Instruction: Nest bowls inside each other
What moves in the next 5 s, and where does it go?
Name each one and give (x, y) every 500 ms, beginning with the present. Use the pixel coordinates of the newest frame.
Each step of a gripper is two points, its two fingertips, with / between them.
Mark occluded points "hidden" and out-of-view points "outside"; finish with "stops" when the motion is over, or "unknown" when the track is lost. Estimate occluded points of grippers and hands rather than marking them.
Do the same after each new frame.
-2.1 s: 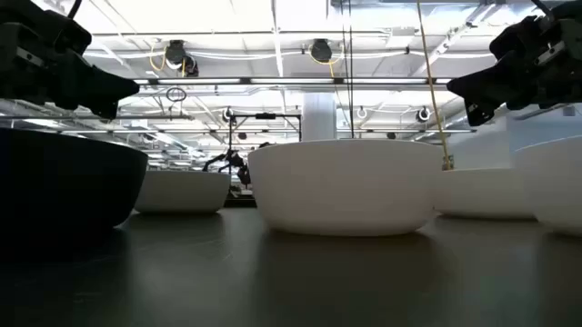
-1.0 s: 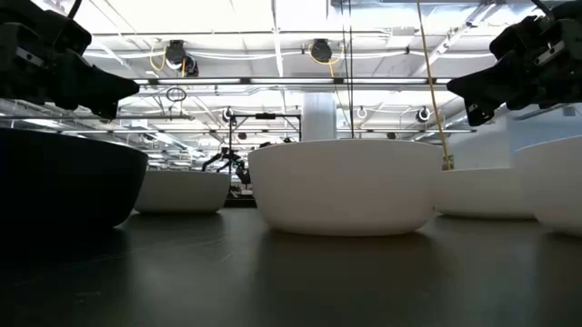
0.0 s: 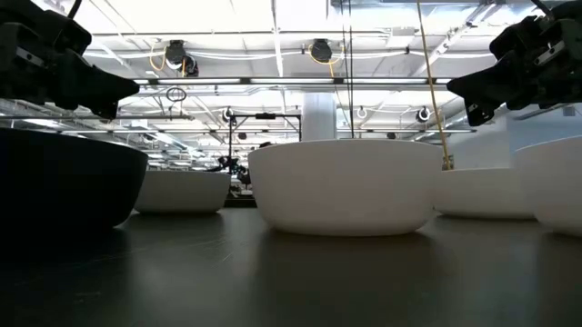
left gripper: (138, 85)/(138, 90) (138, 85)/(138, 90) (138, 85)/(138, 90) (137, 69)/(138, 74) (135, 41)/(137, 48) (134, 19)/(137, 27) (140, 27)/(142, 34) (150, 54)/(151, 62) (151, 54)/(153, 74) stops
right gripper: (447, 84)/(448, 88) (447, 84)/(448, 88) (447, 84)/(448, 88) (447, 79)/(448, 82) (447, 69)/(448, 73) (446, 59)/(447, 63) (444, 59)/(447, 64) (452, 101)/(462, 112) (466, 137)/(477, 145) (484, 154)/(494, 162) (489, 171)/(499, 179)

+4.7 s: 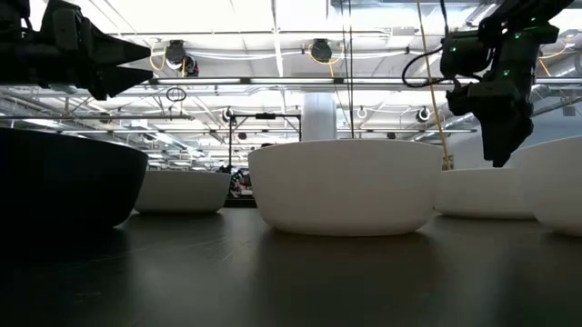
white bowl: (489, 193) (489, 193) (488, 193) (487, 193) (482, 185) (462, 144) (442, 103) (431, 79) (419, 61) (386, 57) (353, 81)
right gripper: (486, 160)/(497, 168) (491, 179)/(500, 187) (490, 182)/(497, 188) (488, 184)/(494, 190) (485, 179)/(489, 184) (472, 144)/(476, 149) (459, 109)/(463, 114) (451, 94)/(455, 99) (438, 83)/(441, 89) (404, 78)/(408, 83) (371, 98)/(375, 103)

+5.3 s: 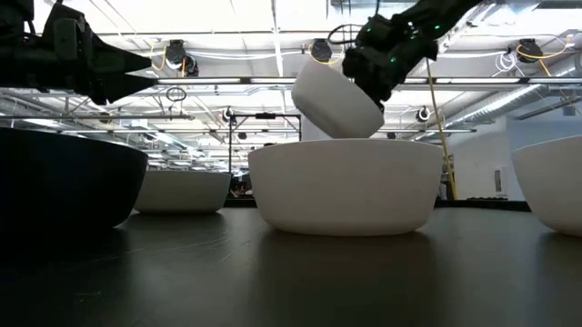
white bowl: (337, 103) (328, 125) hidden hidden hidden hidden hidden hidden hidden hidden hidden
right gripper: (356, 117)/(360, 122) (347, 134)/(351, 138) (351, 146)/(355, 150) (355, 158)/(359, 162) (359, 171)/(363, 174) (357, 169)/(361, 173) (359, 171)/(363, 175) (361, 173)/(366, 177) (362, 175)/(368, 179) (358, 171)/(370, 178) (342, 148)/(352, 157)

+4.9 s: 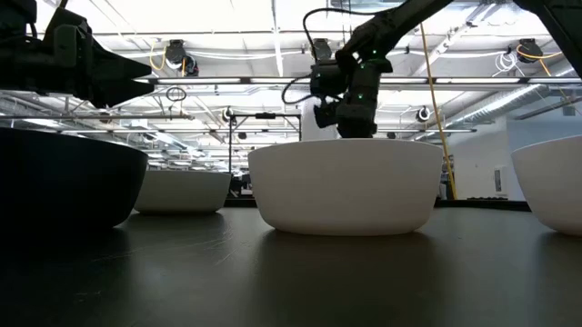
left gripper: (151, 70)/(154, 88) (151, 70)/(154, 88) (151, 70)/(154, 88) (151, 64)/(156, 84) (152, 63)/(156, 83) (152, 62)/(156, 83) (152, 62)/(156, 83) (152, 62)/(156, 83) (152, 65)/(154, 86) (151, 59)/(155, 80) (149, 50)/(154, 74)
right gripper: (351, 161)/(363, 168) (307, 98)/(309, 111) (312, 52)/(317, 62) (355, 29)/(356, 33) (393, 23)/(394, 28) (418, 31)/(420, 35) (443, 47)/(444, 52) (445, 87)/(446, 92) (447, 91)/(448, 96) stops

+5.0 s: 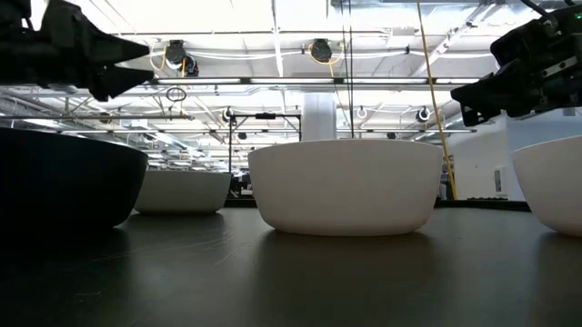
light grey bowl: (179, 192) (179, 192) (179, 192) (179, 192) (179, 192) (179, 192) (179, 192) (179, 192) (182, 191) (201, 181) (243, 149)
left gripper: (149, 50)/(154, 74) (184, 93)/(170, 104) (201, 120)/(193, 135) (200, 135)/(190, 150) (193, 140)/(185, 159) (180, 155)/(174, 170) (172, 171)/(169, 181) (175, 184)/(172, 191) (178, 188)/(175, 192) (203, 176)/(201, 181) (244, 140)/(244, 145)

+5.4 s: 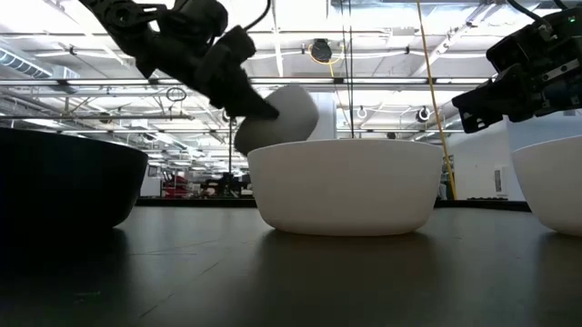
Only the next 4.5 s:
light grey bowl: (276, 124) (264, 72) (252, 21) (275, 25) (320, 67) hidden hidden hidden hidden hidden
left gripper: (277, 111)/(277, 116) (263, 55)/(262, 59) (248, 0)/(246, 2) (273, 0)/(271, 2) (324, 46)/(324, 51) (336, 87)/(334, 93) (336, 125)/(333, 130) (334, 156)/(330, 161) (326, 160)/(322, 166) (326, 159)/(319, 170)
right gripper: (451, 100)/(453, 104) (455, 97)/(456, 101) (458, 94)/(460, 98) stops

